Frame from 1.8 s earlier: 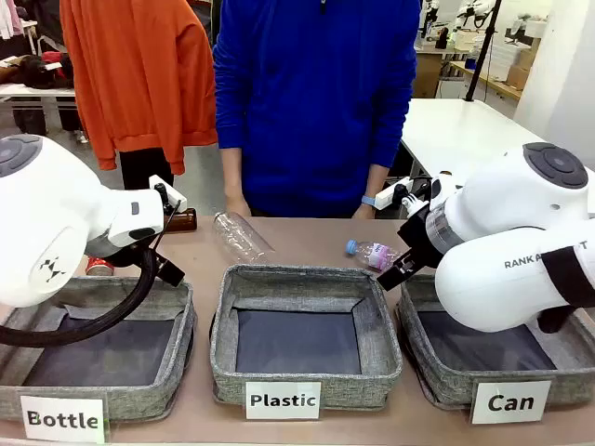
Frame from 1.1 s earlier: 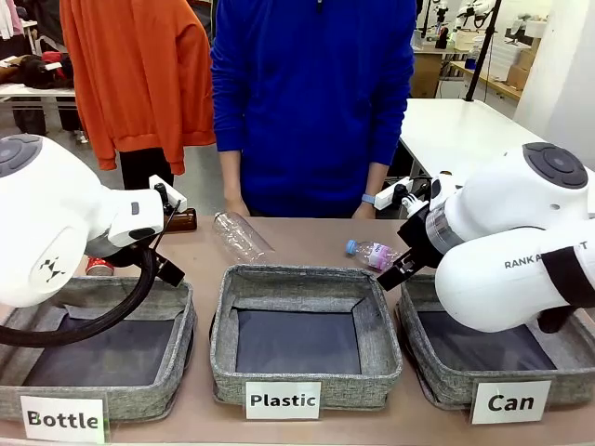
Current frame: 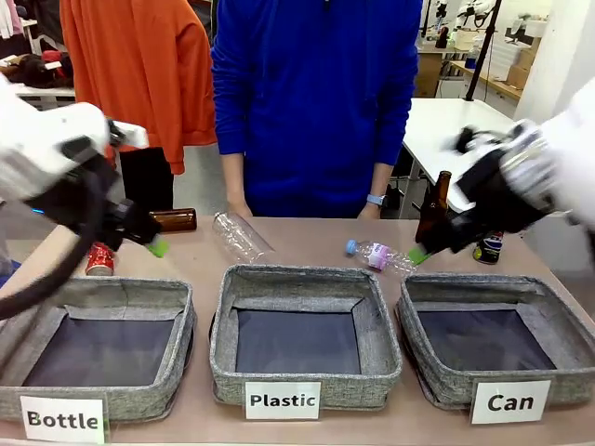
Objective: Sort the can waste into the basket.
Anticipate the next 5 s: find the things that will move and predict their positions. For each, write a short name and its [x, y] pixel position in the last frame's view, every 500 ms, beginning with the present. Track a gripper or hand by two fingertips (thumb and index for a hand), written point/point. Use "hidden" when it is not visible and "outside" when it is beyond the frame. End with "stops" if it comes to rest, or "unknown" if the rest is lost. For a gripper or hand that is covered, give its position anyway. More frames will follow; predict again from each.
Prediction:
large clear plastic bottle: [244, 240] [244, 240] [244, 240] [244, 240] [244, 240] [272, 221] [273, 248] [289, 304] [306, 351] stops
hand on the left: [251, 220]/[241, 231] [250, 221]/[240, 231] [271, 208]/[266, 219] [292, 195]/[291, 207] [268, 222]/[250, 238] [285, 195]/[255, 229] [283, 214]/[255, 249] [292, 206]/[274, 229] [294, 198]/[285, 207] [254, 217]/[245, 229] [240, 218]/[232, 230]
hand on the right: [358, 220]/[366, 231] [355, 220]/[363, 231] [355, 220]/[363, 231] [355, 220]/[363, 231] [356, 220]/[364, 231] [357, 220]/[365, 231] [363, 220]/[371, 231] [374, 220]/[381, 230] [380, 219]/[386, 230] [359, 217]/[366, 229] [350, 216]/[357, 227]
robot's left gripper: [165, 253]/[125, 245] outside outside outside outside [66, 180]/[35, 209] [96, 208]/[56, 220] [98, 223]/[59, 235] [119, 251]/[81, 262] [120, 257]/[81, 266] [110, 260]/[81, 266]
robot's right gripper: [446, 251]/[409, 259] outside outside outside stops

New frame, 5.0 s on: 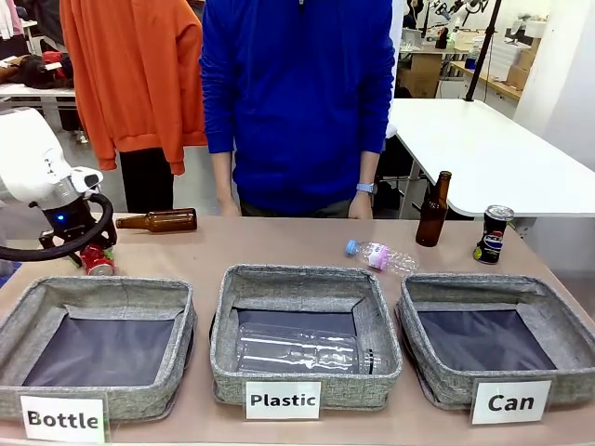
small plastic bottle with blue cap: [382, 257] [382, 257] [382, 257] [383, 251] [360, 209] [343, 239] [324, 286] [286, 315] [290, 325] stops
crushed red can: [95, 257] [89, 258] [71, 220] [21, 182] [3, 214] [46, 229] [107, 235] [184, 242] [163, 236] [277, 231] [376, 244]
hand on the left: [240, 218]/[232, 230] [235, 217]/[229, 229] [239, 218]/[232, 229] [249, 218]/[241, 229] [255, 218]/[246, 229] [252, 216]/[244, 227] [248, 213]/[240, 224] [249, 214]/[242, 225] [244, 216]/[237, 227] [236, 216]/[228, 227] [230, 216]/[223, 227]
hand on the right: [350, 216]/[357, 227] [340, 216]/[351, 222] [365, 234]/[389, 249] [372, 241]/[395, 253] [372, 199]/[353, 206] [356, 229]/[348, 246] [335, 269]/[351, 295] [311, 260]/[333, 282] [311, 219]/[320, 239] outside outside
robot's left gripper: [110, 260]/[81, 266] [105, 261]/[89, 265] [89, 236]/[89, 236] [56, 168]/[56, 168] [20, 252]/[20, 252] [21, 253]/[21, 253] [178, 253]/[178, 253] [218, 258]/[218, 258] [194, 251]/[194, 251] [246, 247]/[246, 247] [424, 251]/[424, 251]

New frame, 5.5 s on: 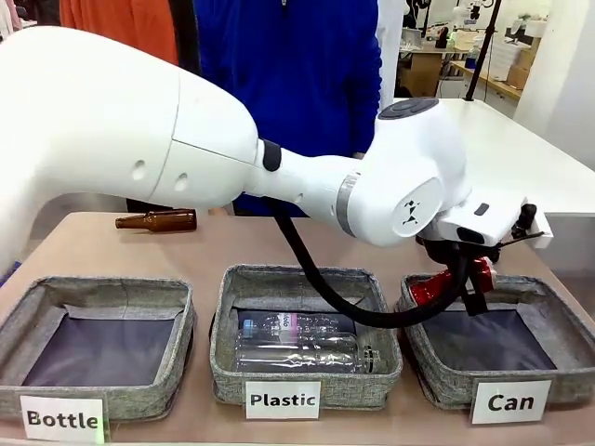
crushed red can: [453, 283] [463, 284] [464, 331] [456, 332] [481, 332] [475, 331] [469, 330] [464, 329] stops
brown glass bottle: [433, 210] [433, 210] [433, 210] [433, 210] [433, 210] [398, 197] [364, 183] [324, 174] [269, 182] [219, 210] [179, 267]
hand on the left: [228, 217]/[221, 228] [229, 217]/[221, 228] [232, 217]/[225, 228] [249, 217]/[242, 228] [253, 217]/[244, 229] [265, 210]/[258, 222] [276, 203]/[272, 216] [282, 194]/[277, 209] [266, 182]/[246, 202] [238, 189]/[210, 212] [195, 228]/[166, 248]
hand on the right: outside outside outside [371, 209]/[377, 215] [415, 189]/[446, 200] [381, 181]/[400, 192] [348, 173]/[354, 185] [323, 169]/[318, 180] [328, 178]/[320, 183] [336, 188]/[329, 190] [347, 202]/[346, 204]
robot's left gripper: [476, 302]/[476, 302] [493, 320]/[479, 285] [501, 321]/[486, 285] [485, 296]/[466, 260] [369, 223]/[350, 206] [172, 204]/[158, 207] outside outside outside outside outside
robot's right gripper: outside outside outside outside outside outside [518, 264]/[534, 211] [514, 260]/[527, 209] [514, 261]/[528, 209] [514, 261]/[528, 209] [542, 247]/[556, 214]

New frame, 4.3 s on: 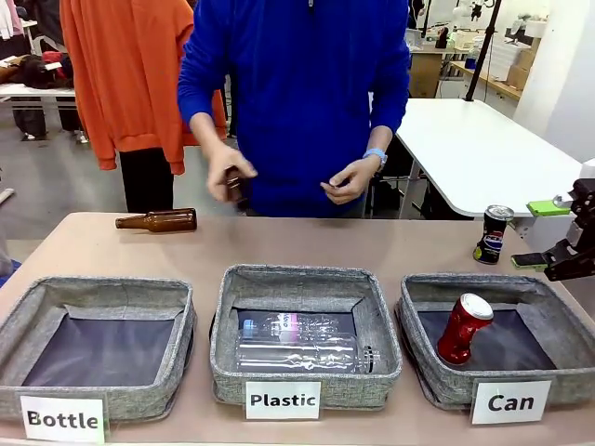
brown glass bottle: [235, 187] [195, 244] [155, 301] [121, 338] [94, 344] [75, 348] [84, 347] [93, 346] stops
brown glass bottle: [159, 221] [159, 221] [159, 221] [159, 221] [159, 221] [159, 221] [159, 221] [159, 221] [163, 220] [184, 213] [205, 206]
hand on the left: [256, 174]/[227, 198] [212, 213]/[184, 234] [168, 252]/[140, 270] [158, 264]/[134, 280] [198, 237]/[183, 250] [223, 214]/[216, 225] [191, 209]/[185, 216] [159, 204]/[153, 208] [140, 199]/[135, 202] [170, 194]/[166, 207] [201, 190]/[197, 212]
hand on the right: [332, 183]/[322, 185] [343, 196]/[339, 198] [353, 209]/[357, 212] [356, 218]/[364, 222] [348, 218]/[357, 226] [342, 218]/[351, 229] [346, 219]/[355, 229] [350, 219]/[359, 229] [355, 219]/[363, 230] [362, 220]/[370, 230] [370, 220]/[377, 230]
robot's right gripper: [514, 261]/[528, 209] [517, 258]/[532, 210] outside outside/[585, 247] outside/[586, 246] [559, 245]/[545, 251] [540, 235]/[523, 244] [526, 234]/[506, 244] [517, 228]/[495, 237] [506, 231]/[486, 240] [496, 227]/[477, 236]

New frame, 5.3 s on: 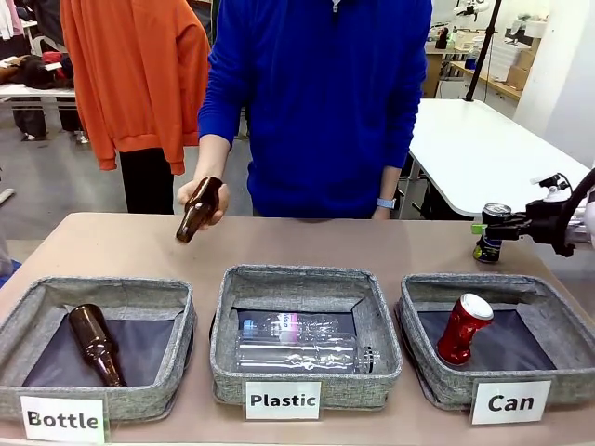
crushed black Pepsi can: [492, 233] [496, 230] [501, 220] [538, 235] [555, 260] [554, 273] [549, 275] [541, 277] [526, 317] [511, 343] [508, 347]
brown glass bottle: [200, 208] [155, 297] [154, 338] stops
hand on the left: [185, 201]/[195, 223] [172, 260]/[133, 302] [174, 314]/[141, 326] [234, 242]/[218, 253] [252, 215]/[243, 225] [237, 216]/[228, 227] [230, 216]/[222, 228] [229, 216]/[222, 228] [232, 216]/[224, 228] [242, 217]/[233, 228] [249, 217]/[241, 229]
hand on the right: [372, 220]/[378, 230] [374, 219]/[380, 230] [375, 219]/[381, 230] [368, 219]/[375, 230] [356, 219]/[364, 230] [347, 218]/[355, 229] [343, 217]/[351, 229] [343, 217]/[351, 229] [345, 217]/[353, 229] [349, 218]/[358, 229] [360, 219]/[367, 230]
robot's right gripper: [485, 223]/[473, 228] [481, 224]/[471, 227] [479, 214]/[477, 215] [498, 218]/[498, 218] [526, 284]/[527, 285] [523, 292]/[524, 293] [518, 291]/[518, 292] [511, 282]/[526, 300] [510, 281]/[526, 301] [504, 267]/[521, 286] [493, 208]/[500, 186]

